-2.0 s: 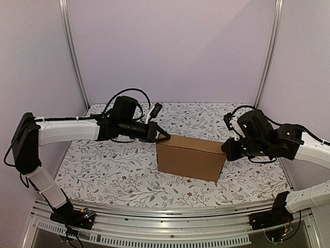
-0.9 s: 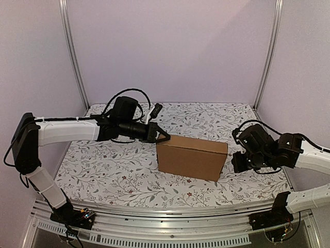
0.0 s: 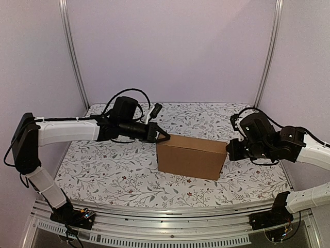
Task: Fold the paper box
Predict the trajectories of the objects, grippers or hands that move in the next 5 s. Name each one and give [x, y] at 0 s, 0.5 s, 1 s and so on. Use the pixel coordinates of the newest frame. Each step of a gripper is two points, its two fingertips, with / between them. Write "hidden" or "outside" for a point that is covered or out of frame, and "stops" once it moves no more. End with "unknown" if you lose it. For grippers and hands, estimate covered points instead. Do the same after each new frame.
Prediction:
brown cardboard box: [191, 156] [191, 156] [191, 156] [191, 156] [188, 155] [186, 155] [185, 155] [178, 152] [172, 147] [170, 144] [170, 144]
robot's left gripper: [169, 138]/[169, 138] [169, 138]/[169, 138] [169, 138]/[169, 138] [168, 138]/[168, 138] [165, 138]/[165, 138] [165, 119]/[165, 119] [166, 133]/[166, 133] [156, 140]/[156, 140] [146, 142]/[146, 142] [145, 137]/[145, 137] [157, 126]/[157, 126]
robot's right gripper: [227, 148]/[227, 148] [217, 137]/[217, 137] [204, 141]/[204, 141] [189, 144]/[189, 144] [196, 139]/[196, 139] [209, 163]/[209, 163] [212, 164]/[212, 164] [194, 152]/[194, 152] [173, 149]/[173, 149] [185, 153]/[185, 153] [183, 161]/[183, 161]

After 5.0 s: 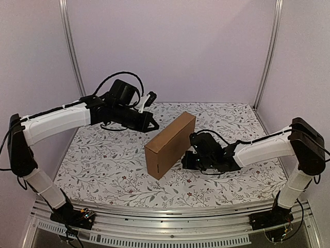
brown cardboard box: [170, 144] [170, 144] [170, 144] [168, 143] [167, 141] [171, 142] [174, 146] [175, 153] [176, 155] [176, 155] [172, 154]
robot's left gripper: [158, 127]/[158, 127] [164, 134]/[164, 134] [161, 131]/[161, 131] [153, 121]/[153, 121] [159, 128]/[159, 128] [164, 128]/[164, 128] [168, 133]/[168, 133] [158, 131]/[158, 131] [144, 136]/[145, 136] [145, 146]/[145, 146] [150, 154]/[150, 154]
robot's right gripper: [183, 161]/[183, 161] [179, 162]/[179, 162] [179, 163]/[179, 163] [177, 160]/[177, 160] [173, 155]/[173, 155] [176, 152]/[176, 152] [185, 153]/[185, 153] [200, 158]/[200, 158] [218, 160]/[218, 160] [210, 166]/[210, 166] [197, 161]/[197, 161]

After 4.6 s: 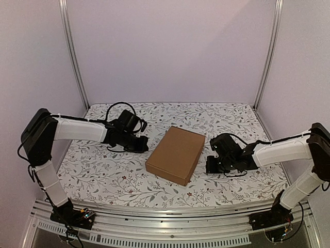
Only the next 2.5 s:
brown cardboard box: [176, 155] [171, 154] [168, 153] stops
robot's left gripper: [147, 149]/[147, 149] [149, 156]/[149, 156] [147, 161]/[147, 161] [138, 153]/[143, 153] [123, 129]/[139, 130] [108, 121]/[128, 122]
robot's right gripper: [207, 166]/[207, 166] [194, 160]/[194, 160] [189, 155]/[189, 155] [195, 150]/[203, 149] [208, 133]/[229, 128] [235, 117]/[259, 116]

